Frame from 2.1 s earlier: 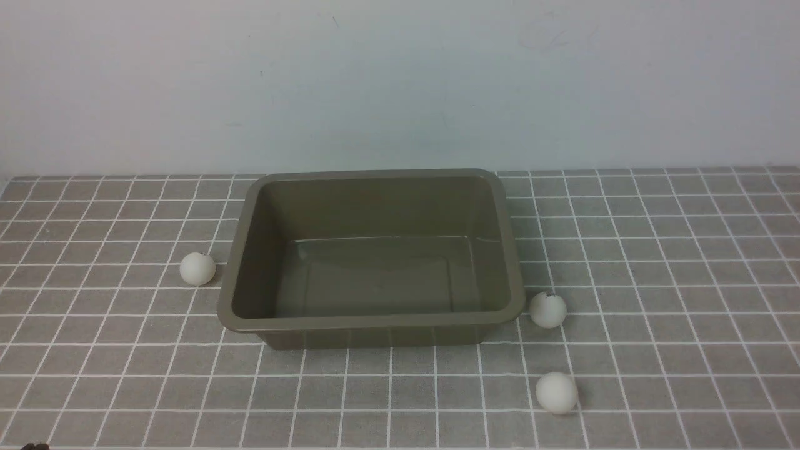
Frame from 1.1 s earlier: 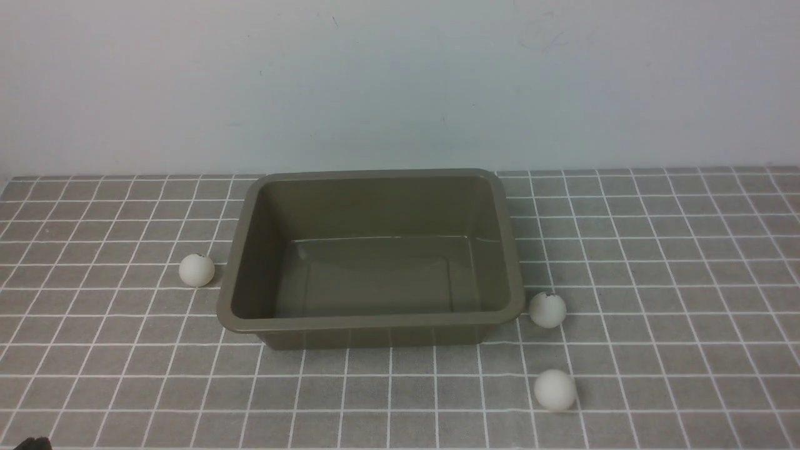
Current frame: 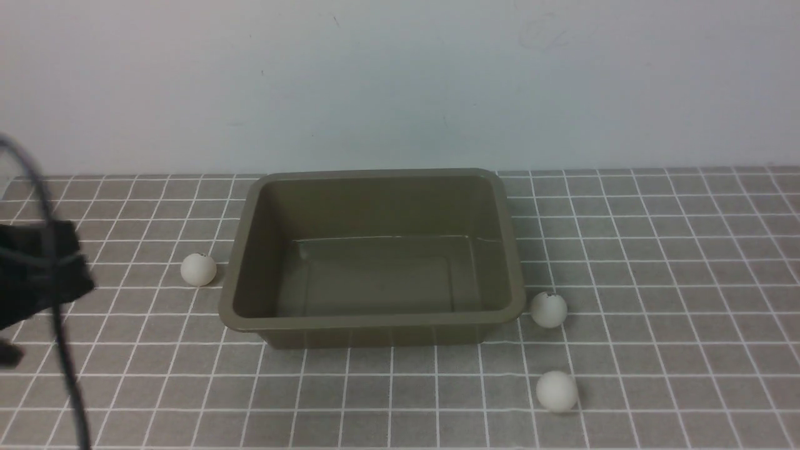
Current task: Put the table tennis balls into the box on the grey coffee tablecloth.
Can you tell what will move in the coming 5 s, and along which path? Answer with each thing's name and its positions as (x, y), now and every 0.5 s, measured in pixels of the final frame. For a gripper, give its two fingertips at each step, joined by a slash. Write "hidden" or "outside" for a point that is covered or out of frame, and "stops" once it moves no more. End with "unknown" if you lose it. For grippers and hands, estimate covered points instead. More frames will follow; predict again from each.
white table tennis ball: (198, 269) (195, 270) (195, 270) (187, 264) (210, 225) (281, 199) (328, 243) (374, 287) (397, 298) (409, 300) (407, 300)
white table tennis ball: (556, 392) (556, 392) (556, 392) (556, 392) (556, 392) (545, 365) (515, 296) (486, 226) (437, 238) (403, 265) (375, 255)
white table tennis ball: hidden hidden hidden hidden hidden hidden hidden hidden hidden (218, 239) (179, 196)
robot's left gripper: (61, 231)/(61, 231) (178, 250)/(178, 250) (176, 256)/(202, 262) (188, 259)/(217, 264) (154, 174)/(185, 178) (315, 213)/(340, 218) (259, 197)/(276, 199) (157, 245)/(163, 244) (202, 260)/(246, 259) (224, 269)/(249, 267) (200, 184)/(230, 185)
robot's right gripper: outside (777, 321)/(777, 321) (750, 303)/(750, 303) (746, 300)/(746, 300) (682, 285)/(682, 284) (557, 370)/(581, 360) (537, 395)/(569, 379) (494, 235)/(528, 226) (414, 220)/(462, 206) (446, 233)/(492, 213) (617, 247)/(620, 247)

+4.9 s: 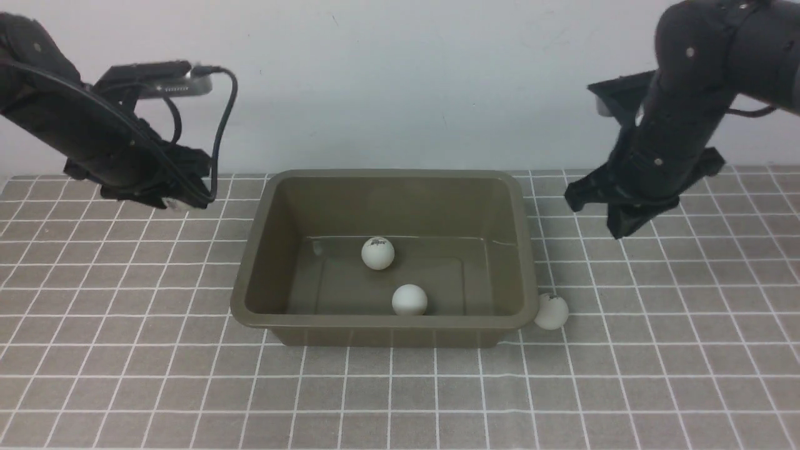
white table tennis ball: (409, 300) (401, 299) (389, 297) stops
white table tennis ball: (378, 254) (365, 259) (374, 271) (378, 260) stops
white table tennis ball: (550, 311) (550, 311) (574, 284) (461, 210) (433, 238) (404, 265) (392, 276) stops
white table tennis ball: (179, 196) hidden (341, 283) (351, 292) stops
olive plastic box: (388, 259) (384, 259) (370, 257) stops
robot's left gripper: (175, 199)/(205, 199) (308, 215)/(337, 223) (216, 153)/(224, 155) (116, 253)/(116, 253) (118, 292)/(118, 292) (124, 258)/(124, 258) (124, 249)/(124, 249) (75, 308)/(75, 308) (44, 337)/(44, 337) outside outside
robot's right gripper: (615, 230)/(618, 230) (543, 302)/(585, 294) (551, 293)/(582, 287) (439, 203)/(474, 198) (555, 33)/(561, 32) outside outside outside stops

